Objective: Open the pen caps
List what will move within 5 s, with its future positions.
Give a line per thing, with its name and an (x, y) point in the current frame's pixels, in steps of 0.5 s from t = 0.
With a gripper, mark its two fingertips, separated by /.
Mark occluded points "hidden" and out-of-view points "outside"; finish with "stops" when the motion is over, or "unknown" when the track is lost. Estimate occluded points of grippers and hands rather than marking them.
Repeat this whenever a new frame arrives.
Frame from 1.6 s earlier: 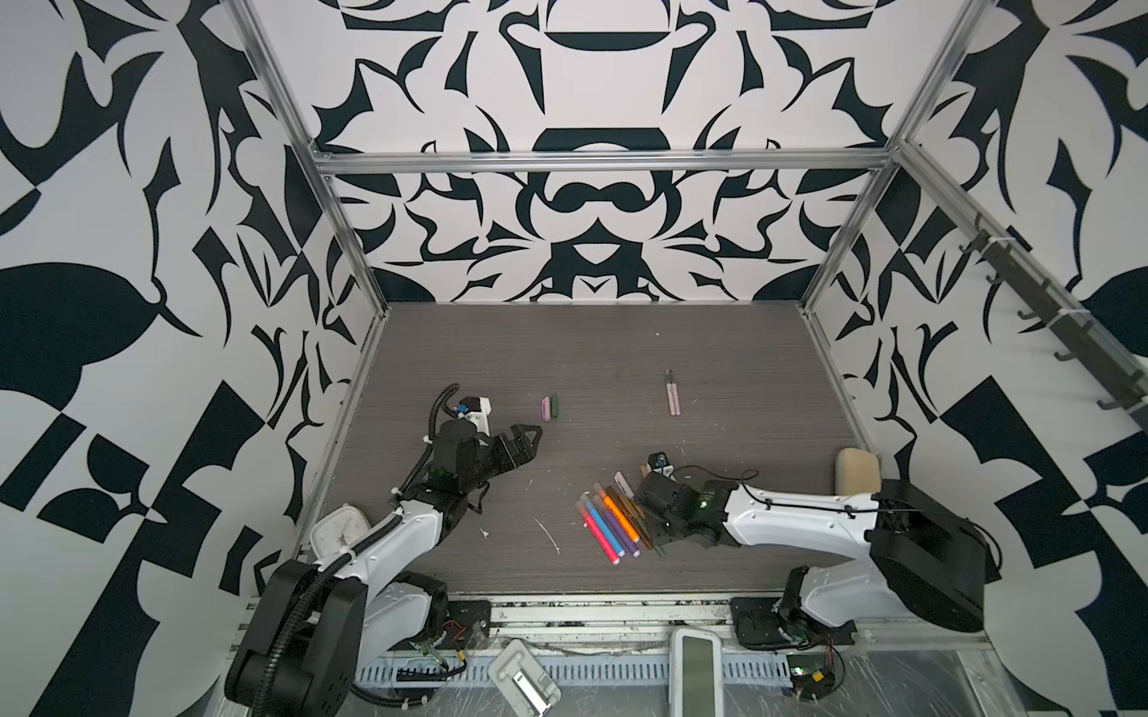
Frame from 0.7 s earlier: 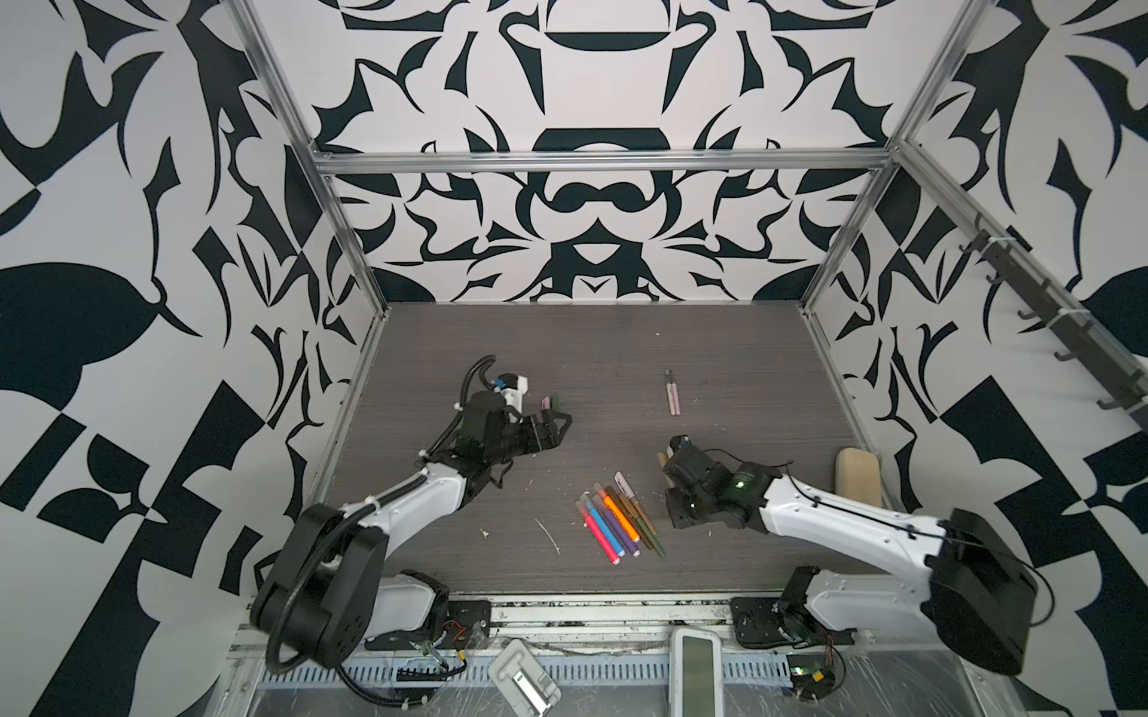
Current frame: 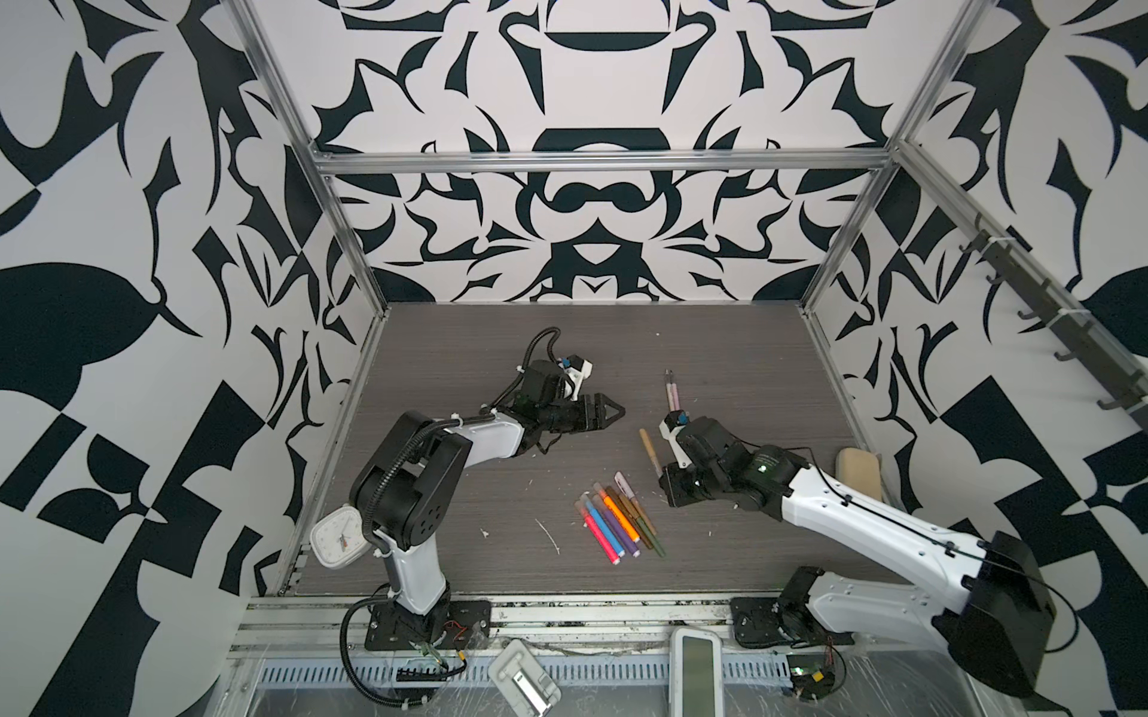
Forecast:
tan pen: (655, 459) (651, 448) (648, 439) (644, 437) (639, 440) (630, 450) (621, 461) (626, 459) (628, 487) (661, 519) (681, 509)
tan pen cap: (646, 439) (644, 429) (640, 419) (637, 416) (632, 418) (625, 428) (617, 437) (622, 434) (605, 389) hidden hidden
robot's left gripper: (604, 416)/(625, 412) (637, 417)/(644, 412) (642, 417)/(645, 412) (643, 416)/(645, 414) (632, 411)/(634, 410) (625, 425)/(629, 424) (619, 434)/(623, 433) (625, 437)/(629, 436) (623, 424)/(626, 423) (552, 366)/(557, 365) (523, 409)/(527, 409)
robot's right gripper: (661, 483)/(664, 483) (650, 454)/(654, 453) (648, 450)/(651, 449) (647, 454)/(650, 453) (636, 449)/(651, 446) (628, 446)/(638, 444) (624, 460)/(631, 458) (620, 467)/(629, 465) (622, 470)/(624, 469) (651, 529)/(653, 528) (673, 514)/(675, 513)

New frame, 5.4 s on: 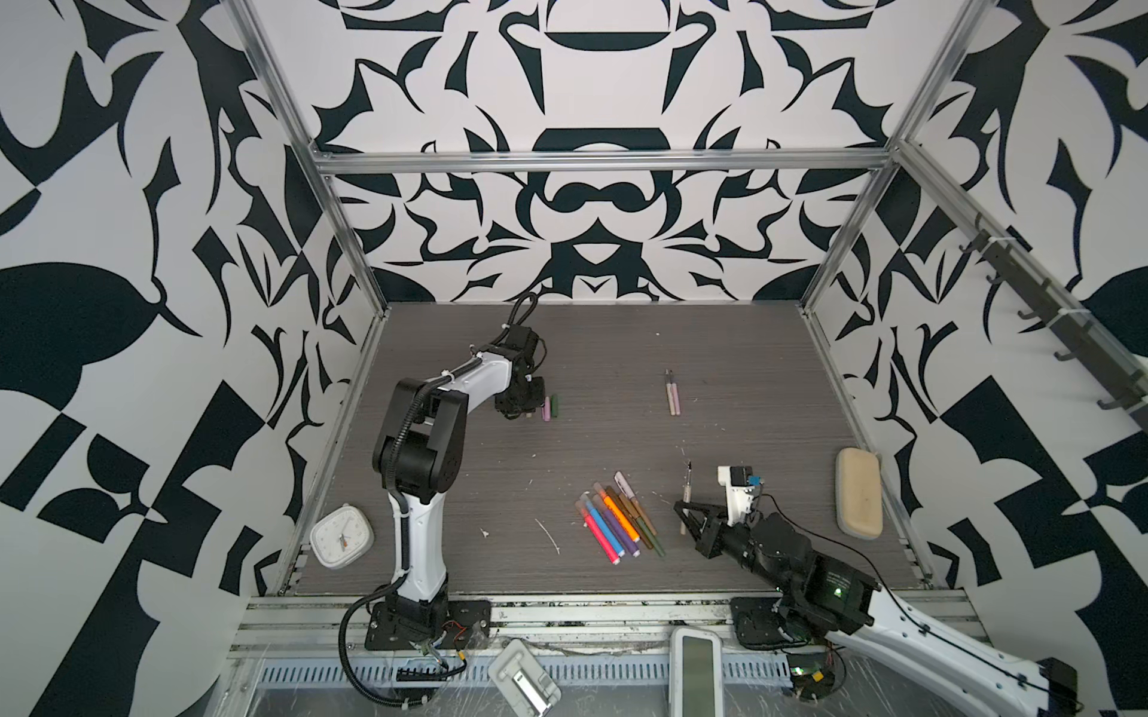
tan pen: (685, 500) (683, 504) (685, 502) (685, 502) (698, 466) (712, 394) (691, 389) (689, 385) (689, 388) stops
robot's left gripper: (527, 408)/(532, 407) (529, 409)/(545, 407) (533, 409)/(549, 406) (534, 409)/(550, 405) (524, 418)/(541, 414) (523, 432)/(539, 428) stops
robot's right gripper: (676, 508)/(678, 507) (675, 513)/(677, 513) (675, 511)/(677, 511) (675, 511)/(677, 511) (690, 484)/(693, 483) (705, 402)/(707, 403) (684, 395)/(687, 395) stops

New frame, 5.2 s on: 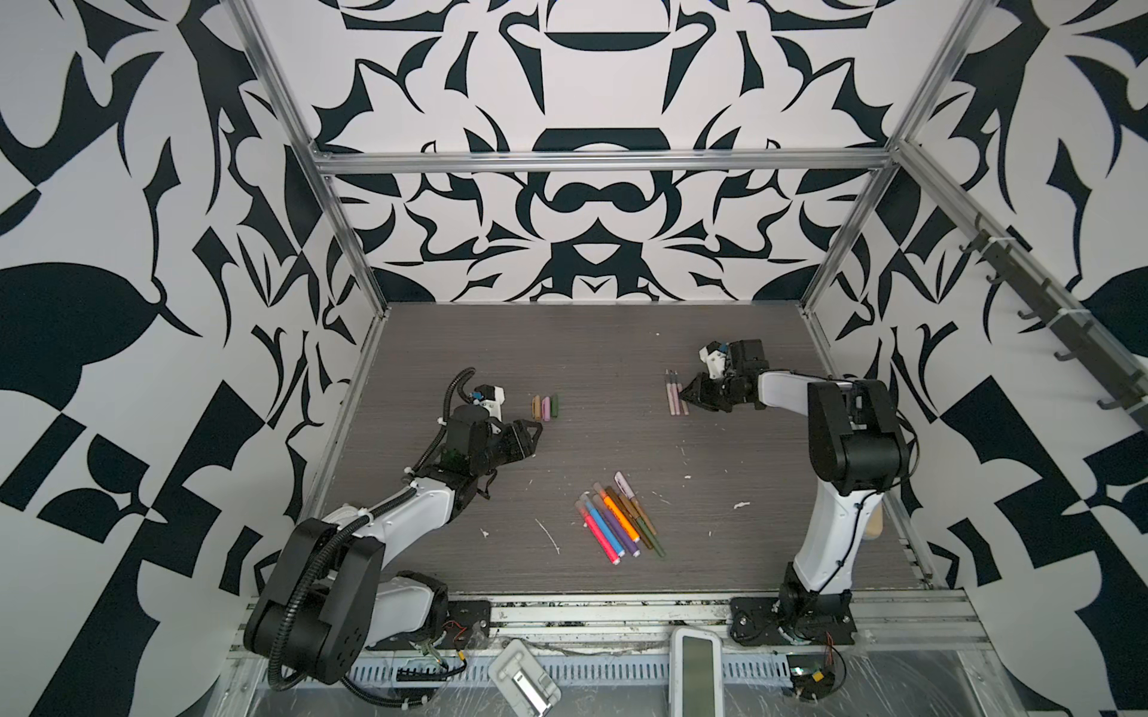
brown pen: (637, 507) (637, 507) (637, 507) (637, 507) (637, 507) (638, 507) (641, 505) (643, 496) (643, 489) stops
pale pink pen cap: (622, 484) (622, 484) (622, 484) (622, 484) (622, 484) (622, 485) (623, 483) (626, 473) (627, 464) stops
robot's left gripper: (524, 431)/(541, 426) (523, 431)/(540, 426) (523, 431)/(540, 426) (525, 435)/(542, 430) (526, 432)/(543, 426) (526, 431)/(543, 425) (526, 431)/(543, 425) (526, 431)/(543, 425) (570, 432)/(591, 429) (600, 451)/(622, 447) (616, 458)/(628, 451)
robot's right gripper: (679, 395)/(684, 397) (677, 394)/(682, 396) (685, 390)/(690, 391) (655, 508)/(661, 506) (654, 528)/(661, 526) (653, 530)/(660, 528) (657, 524)/(664, 522) (653, 520)/(657, 518) (647, 507)/(650, 505) (642, 500)/(645, 498) (641, 499)/(644, 498)

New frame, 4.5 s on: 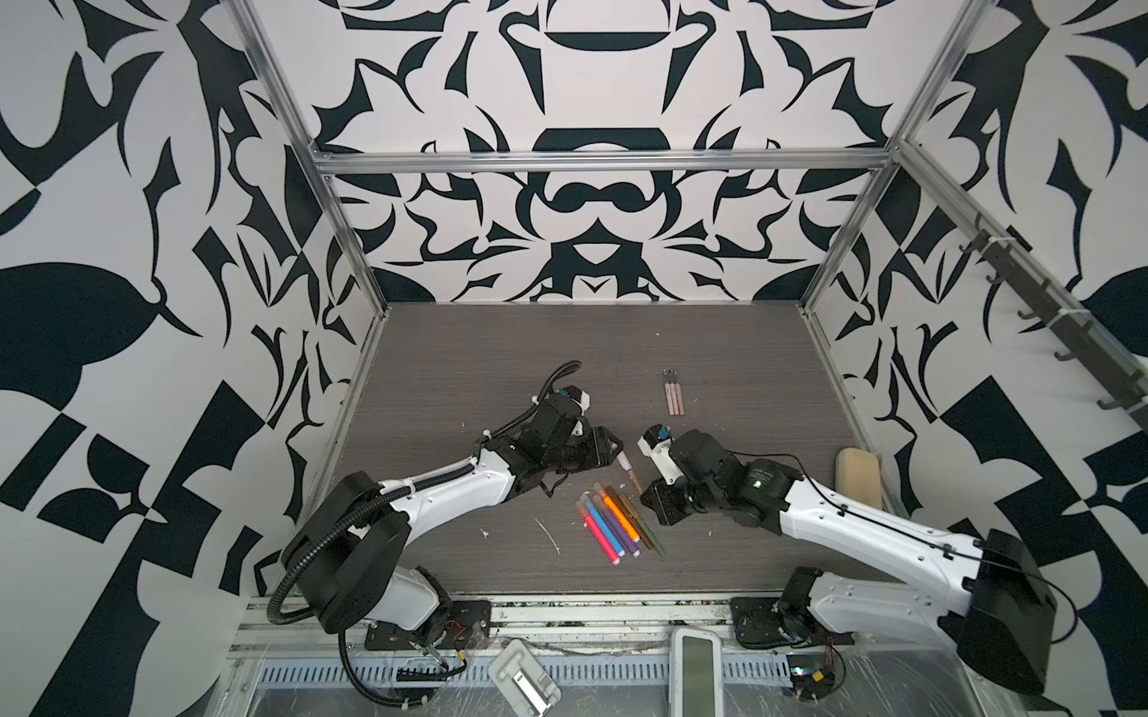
brown pen: (637, 484) (636, 484) (635, 484) (634, 485) (634, 480) (636, 465) (644, 498) (648, 507) stops
pale pink pen cap: (622, 459) (623, 459) (624, 459) (623, 460) (624, 454) (627, 439) (582, 394) hidden hidden hidden (529, 410)
robot's left gripper: (602, 451)/(623, 446) (617, 458)/(628, 452) (627, 454)/(631, 451) (626, 457)/(630, 455) (626, 453)/(630, 451) (628, 425)/(632, 423) (567, 376)/(571, 373) (547, 390)/(551, 388) (512, 408)/(518, 406) (517, 408)/(525, 405) (519, 407)/(532, 402)
robot's right gripper: (642, 499)/(645, 498) (641, 499)/(643, 498) (632, 498)/(647, 492) (631, 492)/(644, 488) (633, 494)/(635, 493) (633, 471)/(635, 471) (643, 519)/(645, 518) (647, 518)/(649, 518) stops

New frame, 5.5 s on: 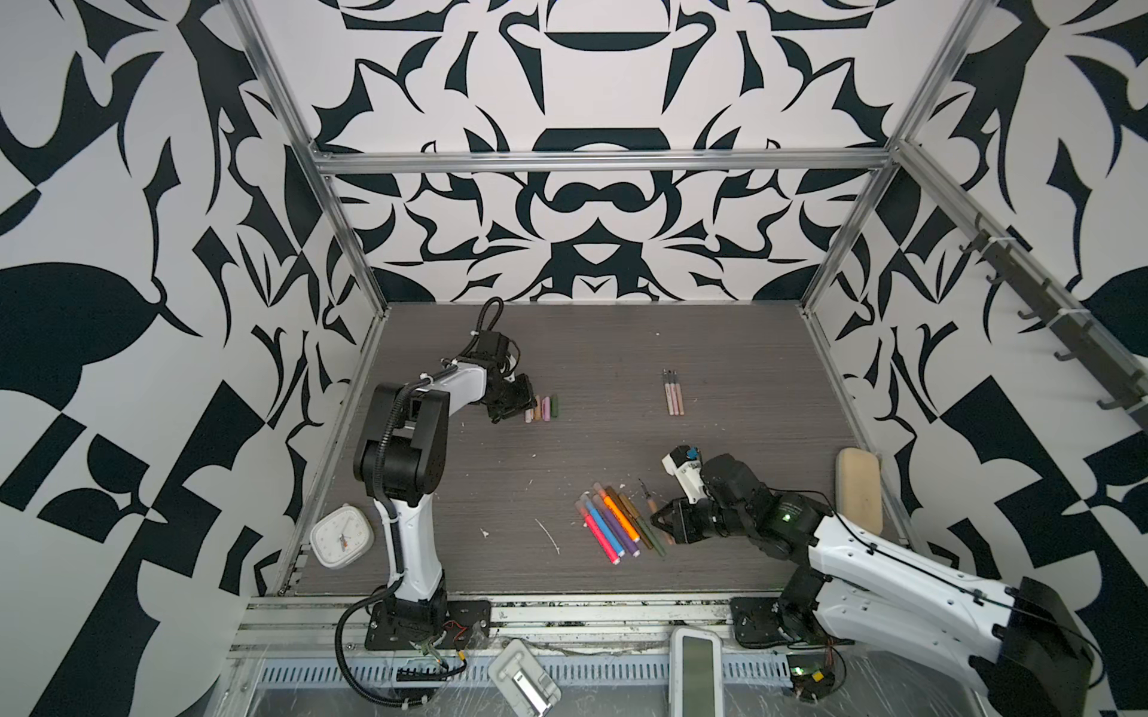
brown pen: (653, 509) (653, 509) (653, 507) (672, 442) (705, 400) (697, 393) (694, 393) stops
robot's right gripper: (652, 521)/(654, 520) (652, 521)/(654, 520) (652, 519)/(655, 518) (672, 436)/(675, 436) (697, 404)/(699, 405) (691, 398)/(693, 398) (689, 397)/(693, 398) (686, 396)/(693, 398) stops

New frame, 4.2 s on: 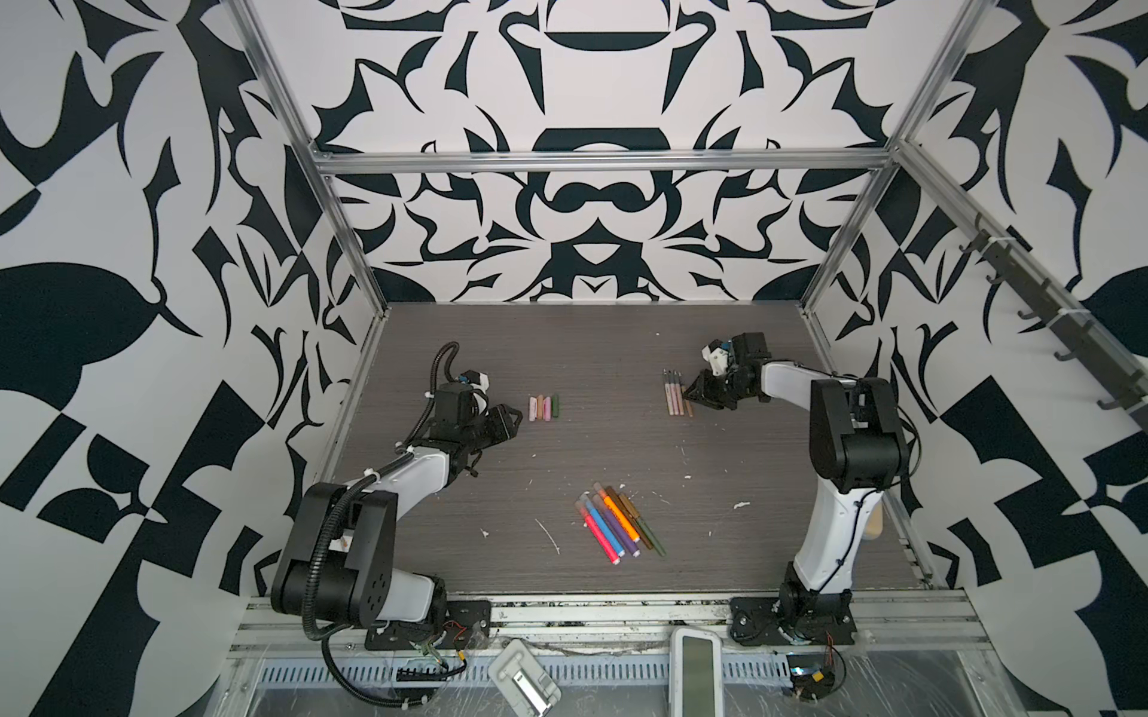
robot's right gripper: (683, 395)/(689, 397) (681, 393)/(686, 395) (684, 394)/(689, 396) (682, 398)/(687, 400) (681, 396)/(686, 399) (684, 412)/(690, 413) (682, 495)/(691, 493) (704, 399)/(705, 399) (700, 394)/(701, 395) (675, 422)/(680, 423) (638, 535)/(648, 530)

